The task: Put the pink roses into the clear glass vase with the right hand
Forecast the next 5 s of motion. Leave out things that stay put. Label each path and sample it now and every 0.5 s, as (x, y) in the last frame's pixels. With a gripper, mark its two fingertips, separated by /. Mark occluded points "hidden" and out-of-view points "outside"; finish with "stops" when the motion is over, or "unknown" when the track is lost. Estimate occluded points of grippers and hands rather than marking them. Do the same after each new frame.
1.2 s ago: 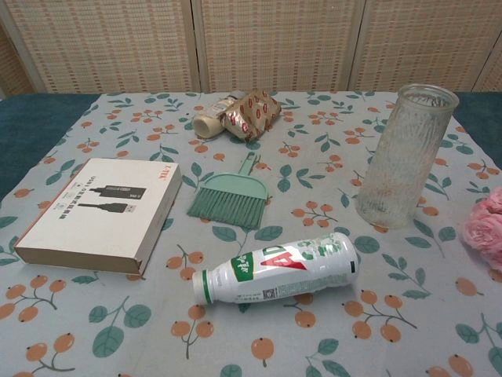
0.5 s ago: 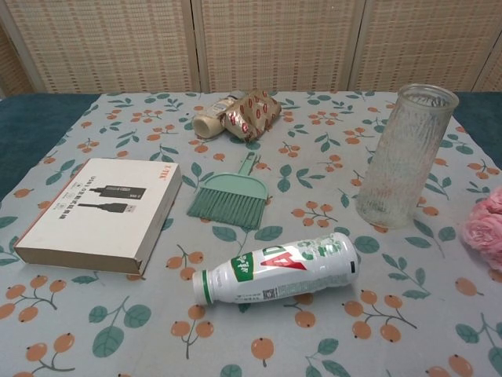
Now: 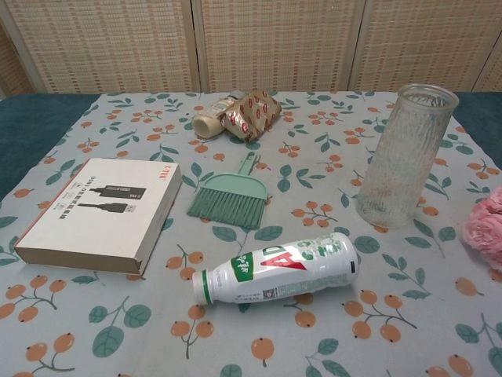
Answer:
pink rose bouquet: (486, 227) (484, 240) hidden hidden hidden (490, 77) (487, 60) (475, 35) (459, 31) (456, 36) (449, 54)

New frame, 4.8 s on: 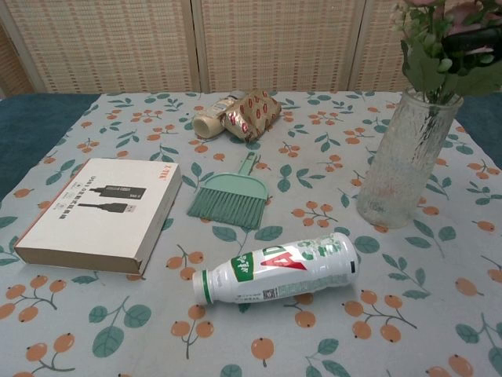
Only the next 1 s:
black robot gripper: (444, 44)/(442, 35) (458, 69)/(453, 52) outside

